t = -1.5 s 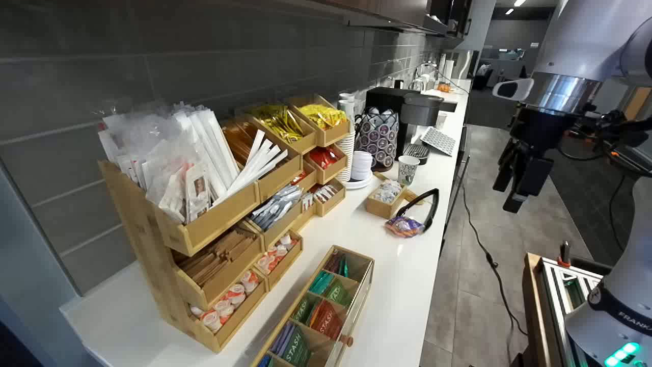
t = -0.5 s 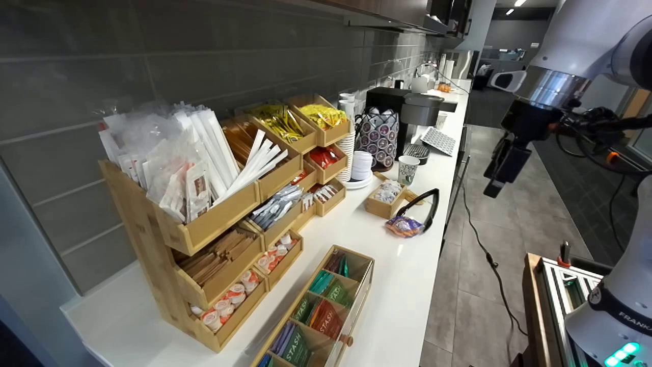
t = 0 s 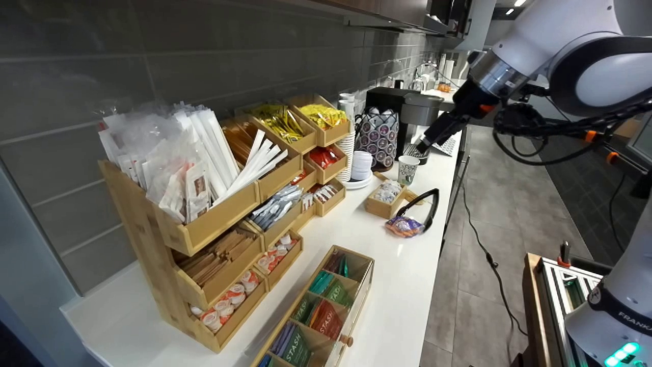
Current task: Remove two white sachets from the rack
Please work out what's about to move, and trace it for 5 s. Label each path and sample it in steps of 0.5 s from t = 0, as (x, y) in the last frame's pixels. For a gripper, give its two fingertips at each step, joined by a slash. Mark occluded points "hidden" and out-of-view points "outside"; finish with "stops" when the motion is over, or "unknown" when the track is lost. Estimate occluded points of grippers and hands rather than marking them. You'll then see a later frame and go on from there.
gripper: (436, 143)/(419, 151) (392, 143)/(370, 146) (393, 140)/(372, 143) (383, 148)/(361, 147) (360, 164)/(338, 161) (340, 174)/(317, 171) (327, 183)/(302, 180) (320, 196)/(295, 194) (322, 202)/(296, 201) (319, 204)/(294, 204) (313, 208)/(291, 208)

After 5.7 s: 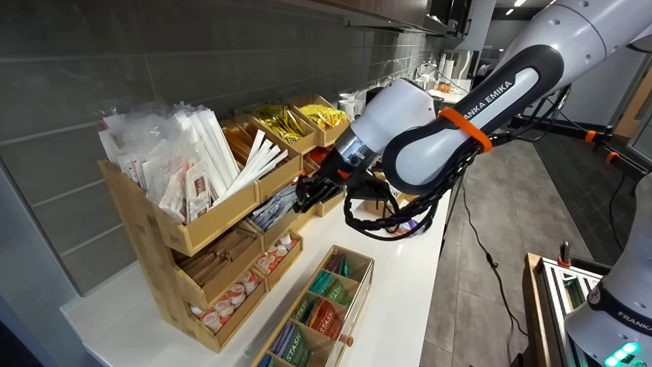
white sachet: (274, 211) (274, 211) (274, 211) (274, 212) (274, 212) (272, 212) (275, 210) (278, 207) (291, 207) (308, 208) (325, 209)
white sachet: (279, 213) (279, 213) (279, 213) (278, 214) (278, 214) (276, 214) (279, 212) (283, 209) (296, 209) (314, 210) (332, 211)
gripper: (302, 209)/(296, 209) (305, 202)/(285, 202) (300, 205)/(279, 205) (288, 207)/(282, 207) (285, 207)/(284, 207) (282, 205)/(282, 205) (281, 199)/(280, 199) (283, 194)/(283, 194) (296, 190)/(295, 190) (308, 185)/(307, 185) (333, 189)/(332, 189)

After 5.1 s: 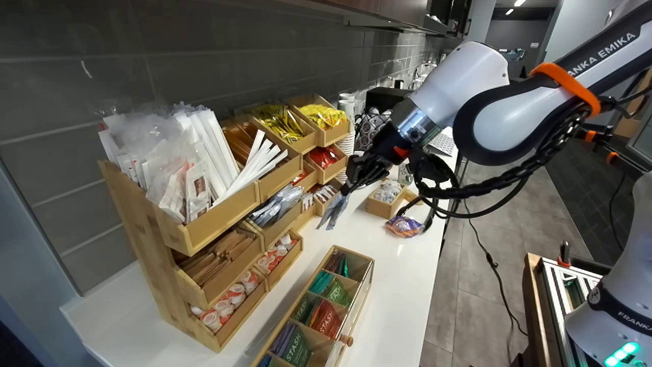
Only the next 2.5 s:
white sachet: (330, 209) (347, 219) (364, 228) (381, 238) (375, 247) (374, 249)
white sachet: (337, 211) (354, 220) (371, 230) (386, 239) (404, 259) (406, 262)
gripper: (342, 193)/(342, 193) (369, 202)/(369, 202) (383, 211)/(383, 211) (390, 224)/(390, 224) (399, 226)/(388, 226) (407, 221)/(384, 221)

